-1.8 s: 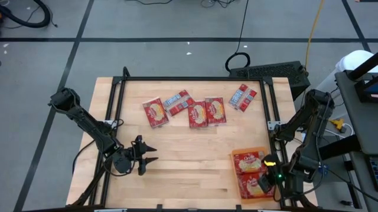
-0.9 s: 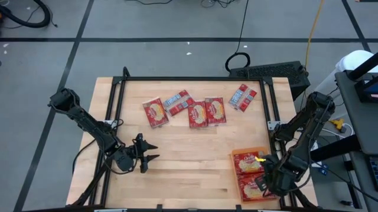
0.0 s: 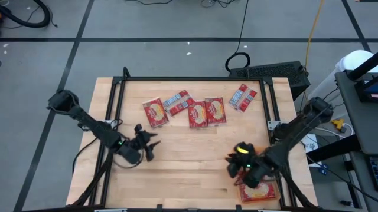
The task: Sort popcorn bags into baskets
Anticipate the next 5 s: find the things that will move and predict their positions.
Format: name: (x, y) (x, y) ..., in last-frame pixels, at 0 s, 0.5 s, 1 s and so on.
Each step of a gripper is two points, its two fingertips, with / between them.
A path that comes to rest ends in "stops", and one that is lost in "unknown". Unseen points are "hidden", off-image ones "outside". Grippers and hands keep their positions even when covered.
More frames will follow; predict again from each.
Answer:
red popcorn bag: (155, 112) (155, 112) (155, 112) (156, 115) (158, 120) (168, 160) (159, 160) (159, 158) (161, 157) (163, 156) (167, 153)
robot's left gripper: (158, 134)/(161, 141) (154, 121)/(160, 130) (153, 121)/(156, 130) (152, 122)/(155, 129) (160, 135)/(160, 135) (154, 167)/(154, 167) (143, 157)/(143, 162) (141, 152)/(142, 163) (142, 157)/(144, 163) (147, 156)/(147, 159) (152, 152)/(152, 153)
robot's right gripper: (226, 158)/(228, 155) (194, 158)/(196, 154) (184, 146)/(185, 142) (185, 144)/(186, 140) (187, 143)/(188, 139) (185, 146)/(186, 144) (185, 147)/(187, 144) (185, 147)/(187, 144) (185, 147)/(186, 144) (182, 148)/(184, 145) (175, 156)/(176, 153)

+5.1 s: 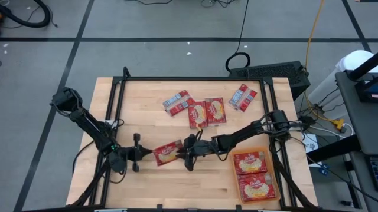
red popcorn bag: (168, 153) (172, 155) (171, 158) (170, 159) (170, 158) (171, 158) (184, 160) (219, 161) (246, 163) (250, 164) (250, 163)
robot's left gripper: (153, 151)/(153, 152) (157, 150)/(157, 151) (157, 150)/(157, 150) (158, 148)/(158, 148) (158, 148)/(158, 148) (158, 148)/(158, 148) (159, 148)/(160, 152) (159, 145)/(160, 153) (159, 145)/(160, 152) (160, 145)/(160, 151) (160, 142)/(161, 149)
robot's right gripper: (176, 155)/(176, 151) (182, 146)/(184, 137) (180, 156)/(182, 148) (181, 162)/(182, 155) (180, 159)/(182, 152) (180, 159)/(181, 156) (192, 160)/(192, 160) (229, 158)/(229, 158) (264, 157)/(264, 156) (259, 161)/(259, 160) (257, 155)/(258, 153)

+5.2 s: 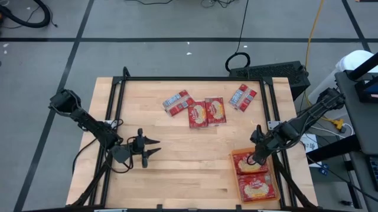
red popcorn bag with blue labels: (178, 102) (178, 102) (178, 102) (178, 102) (178, 102) (178, 102) (176, 109) (178, 123) (179, 135) (178, 141) (176, 146)
robot's left gripper: (160, 142)/(161, 149) (161, 139)/(163, 145) (163, 133)/(165, 140) (163, 117)/(167, 125) (171, 111)/(173, 119) (172, 111)/(175, 117) (172, 117)/(172, 117) (170, 126)/(170, 127) (168, 138)/(168, 138) (167, 144)/(167, 144) (166, 143)/(166, 148)
robot's right gripper: (256, 155)/(259, 151) (246, 150)/(249, 145) (215, 140)/(218, 133) (194, 135)/(197, 129) (189, 137)/(192, 131) (190, 143)/(192, 137) (190, 146)/(193, 140) (182, 144)/(185, 137) (181, 144)/(183, 135) (185, 142)/(186, 138) (186, 148)/(186, 148)

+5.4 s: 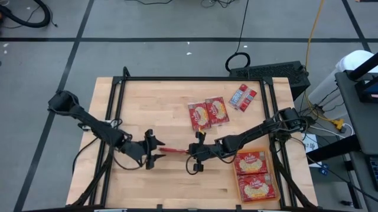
red popcorn bag with blue labels: (174, 151) (176, 152) (177, 153) (178, 153) (190, 153) (215, 157) (242, 164) (260, 170) (261, 178) (259, 184) (259, 185)
robot's left gripper: (165, 144)/(166, 155) (169, 153)/(169, 154) (169, 153)/(170, 154) (170, 153)/(170, 154) (170, 149)/(172, 158) stops
robot's right gripper: (186, 151)/(186, 151) (187, 153)/(187, 152) (188, 157)/(189, 152) (188, 154)/(188, 154) (197, 154)/(197, 154) (224, 157)/(224, 157) (251, 158)/(251, 158) (264, 161)/(264, 161) (266, 171)/(266, 171) (262, 178)/(262, 178) (260, 179)/(260, 179)

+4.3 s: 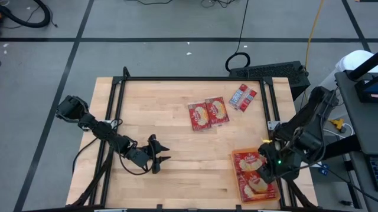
robot's left gripper: (170, 150)/(171, 157) (170, 150)/(171, 157) (170, 150)/(171, 157) (170, 150)/(171, 157) (171, 150)/(172, 157) (172, 145)/(174, 152) (172, 141)/(174, 148) (173, 139)/(175, 146) (173, 138)/(175, 145) (173, 133)/(176, 139) (180, 137)/(183, 142)
robot's right gripper: (263, 176)/(263, 176) (261, 179)/(261, 179) (264, 181)/(266, 179) (265, 181)/(269, 178) (272, 181)/(277, 178) (234, 150)/(238, 147) (207, 139)/(209, 134) (199, 132)/(202, 126) (198, 129)/(200, 124) (195, 131)/(195, 131) (198, 129)/(198, 129)

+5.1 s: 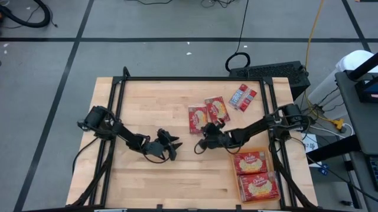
red popcorn bag: (198, 120) (196, 124) (195, 127) (192, 130) (190, 131) (191, 133) (191, 134) (192, 137) (191, 139) (191, 141) (197, 147)
robot's left gripper: (179, 138)/(182, 143) (181, 135)/(185, 139) (184, 137)/(189, 142) (178, 136)/(182, 140) (173, 134)/(178, 138) (176, 134)/(181, 140) (178, 138)/(179, 138) (178, 133)/(178, 133) (177, 137)/(177, 137) (177, 137)/(177, 137) (178, 138)/(179, 144)
robot's right gripper: (201, 127)/(201, 127) (200, 133)/(200, 133) (197, 135)/(197, 135) (197, 135)/(197, 135) (196, 137)/(196, 137) (195, 136)/(195, 136) (194, 132)/(194, 132) (202, 124)/(205, 120) (200, 133)/(203, 126) (195, 138)/(197, 135) (200, 143)/(200, 143)

